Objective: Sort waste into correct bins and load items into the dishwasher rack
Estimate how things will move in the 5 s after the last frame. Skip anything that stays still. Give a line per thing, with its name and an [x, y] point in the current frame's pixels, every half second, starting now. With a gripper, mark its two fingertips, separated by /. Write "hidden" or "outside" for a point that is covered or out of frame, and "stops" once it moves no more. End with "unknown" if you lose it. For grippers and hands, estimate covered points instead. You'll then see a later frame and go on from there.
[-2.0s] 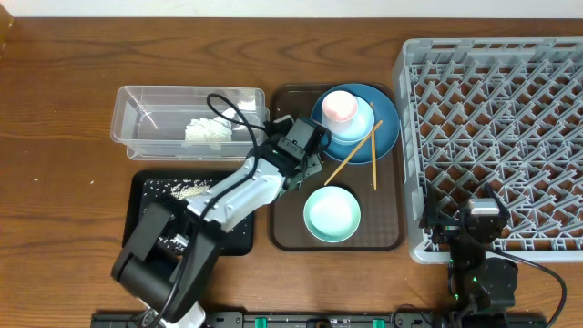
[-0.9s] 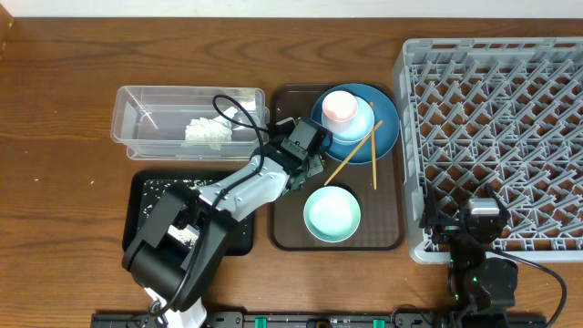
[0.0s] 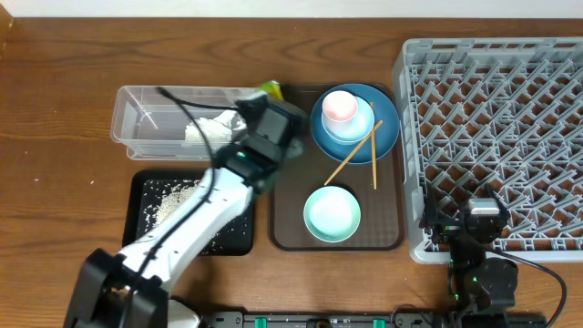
yellow-green wrapper: [272, 96] [189, 83] hidden [210, 112] stops
left gripper: [271, 102]/[278, 106] [189, 89]/[197, 90] [173, 93]/[211, 98] [167, 105]/[210, 126] [207, 126]/[242, 150] [248, 147]/[275, 174] [282, 164]/[299, 195] [302, 173]/[312, 206] [266, 153]/[284, 184] [199, 134]/[224, 161] [195, 133]/[220, 160]
right gripper: [428, 185]/[488, 185] [428, 185]/[488, 185] [428, 185]/[488, 185] [428, 185]/[488, 185] [428, 185]/[488, 185] [428, 185]/[488, 185] [428, 185]/[488, 185] [428, 185]/[488, 185] [425, 186]/[483, 184] [414, 192]/[465, 185] [402, 174]/[447, 169]

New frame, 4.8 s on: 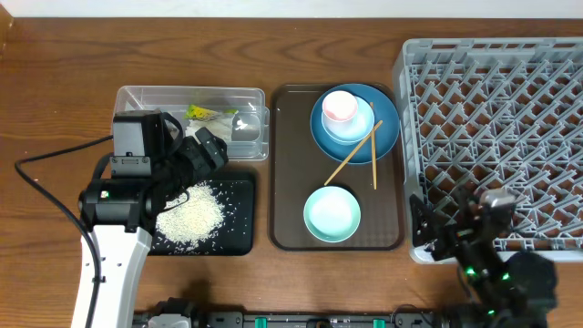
wooden chopstick: [373, 146] [373, 146] [373, 146] [373, 146] [373, 146] [373, 146] [373, 146] [377, 134] [404, 118] [431, 121] [424, 131]
right gripper: [413, 196]/[461, 188] [387, 142]/[426, 141] [376, 154]/[406, 151] [366, 165]/[389, 159] [365, 168]/[383, 164] [365, 169]/[383, 165] [368, 169]/[379, 167] [376, 161]/[381, 160] [404, 149]/[409, 148] [431, 149]/[436, 149] [425, 155]/[429, 154]

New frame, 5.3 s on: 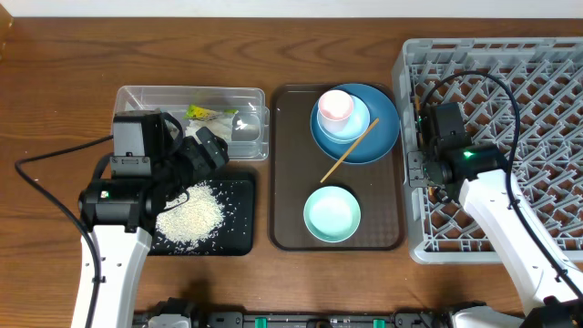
wooden chopstick: [349, 150] [349, 150] [349, 150] [349, 150] [349, 150] [349, 150] [349, 150] [357, 137] [366, 121] [388, 124] [409, 127]
dark blue plate: [354, 124] [354, 124] [354, 124] [354, 124] [354, 124] [354, 124] [354, 124] [350, 121] [344, 117] stops
light blue bowl: [343, 118] [343, 118] [343, 118] [343, 118] [343, 118] [343, 118] [343, 118] [339, 115] [333, 111] stops
right gripper: [423, 159]/[427, 158] [412, 159]/[434, 157] [361, 155]/[385, 148] [338, 162]/[359, 157] [330, 163]/[347, 170] [329, 163]/[342, 173] [332, 165]/[338, 169] [342, 158]/[347, 161] [353, 149]/[359, 151] [379, 151]/[385, 152] [405, 153]/[411, 153]

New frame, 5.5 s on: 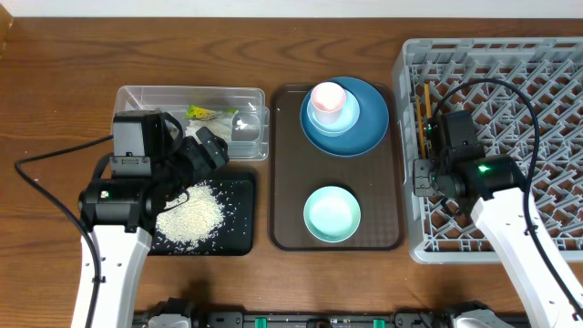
wooden chopstick: [431, 130] [427, 135] [424, 142] stops
right gripper: [431, 155]/[436, 154] [427, 159]/[432, 159] [423, 163]/[431, 162] [397, 170]/[416, 167] [348, 189]/[369, 180] [320, 205]/[340, 192] [309, 217]/[328, 201] [308, 221]/[327, 204] [309, 223]/[328, 206] [302, 231]/[321, 214] [307, 235]/[325, 218]

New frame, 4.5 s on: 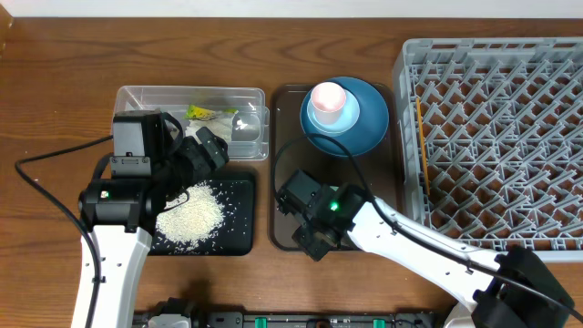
mint green bowl: [332, 214] [332, 214] [332, 214] [332, 214] [332, 214] [332, 214] [333, 214] [343, 216] [346, 214] [340, 208] [358, 126]
right gripper: [302, 231]/[321, 214] [307, 235]/[325, 218] [309, 237]/[327, 219] [310, 237]/[327, 220] [310, 238]/[327, 221] [311, 237]/[326, 221] [316, 236]/[324, 227] [321, 232]/[327, 226] [322, 227]/[327, 223] [315, 220]/[321, 217] [346, 143]/[353, 139]

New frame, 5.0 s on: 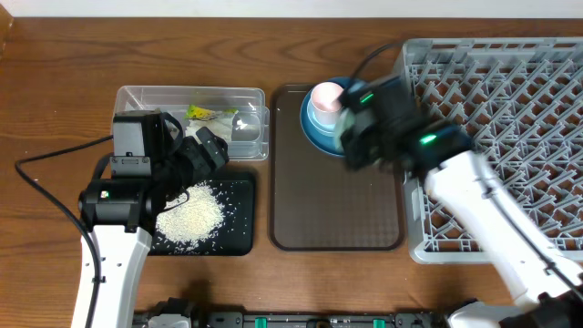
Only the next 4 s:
mint green bowl: [358, 126] [411, 74] [435, 51] [442, 59] [458, 65] [465, 77] hidden hidden [462, 79]
right gripper: [346, 143]/[353, 139] [407, 87]/[413, 88] [436, 61]/[444, 64] [443, 71]/[449, 74] [455, 83]/[462, 84] [458, 106]/[471, 97] [433, 104]/[448, 83] [409, 102]/[425, 68] [349, 125]/[361, 96]

